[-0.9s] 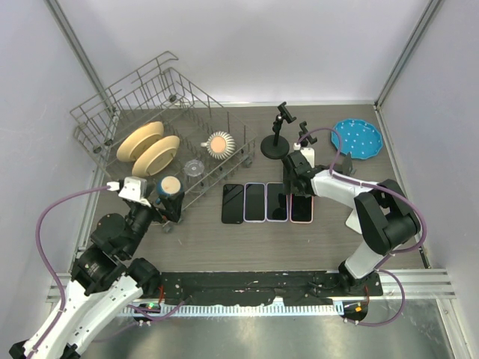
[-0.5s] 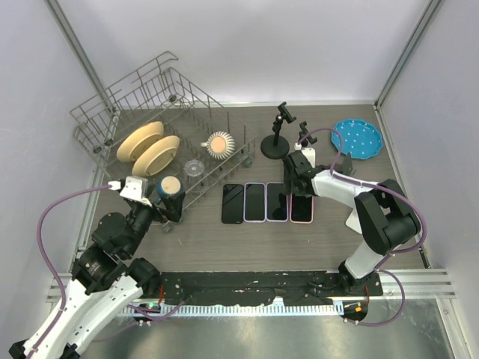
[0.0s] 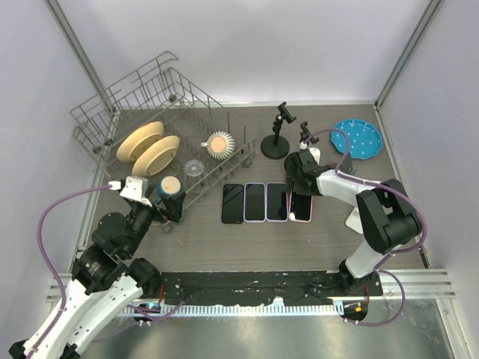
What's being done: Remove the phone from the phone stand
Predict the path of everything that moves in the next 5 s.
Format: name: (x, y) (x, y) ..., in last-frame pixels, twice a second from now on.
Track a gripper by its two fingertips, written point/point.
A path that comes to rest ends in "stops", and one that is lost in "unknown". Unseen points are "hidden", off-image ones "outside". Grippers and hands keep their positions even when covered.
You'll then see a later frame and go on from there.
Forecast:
robot's left gripper: (156, 184)/(184, 191) (156, 184)/(184, 191) (156, 184)/(184, 191) (156, 184)/(184, 191) (157, 184)/(184, 191) (157, 184)/(184, 191) (156, 184)/(184, 191) (137, 184)/(167, 188) (110, 190)/(140, 186) stops
robot's right gripper: (292, 189)/(313, 191) (291, 189)/(312, 191) (290, 187)/(312, 190) (293, 182)/(316, 186) (291, 188)/(313, 194) (287, 187)/(308, 191) (297, 176)/(320, 182) (324, 162)/(349, 170) (379, 171)/(406, 184) (385, 177)/(412, 192) (386, 177)/(412, 193)

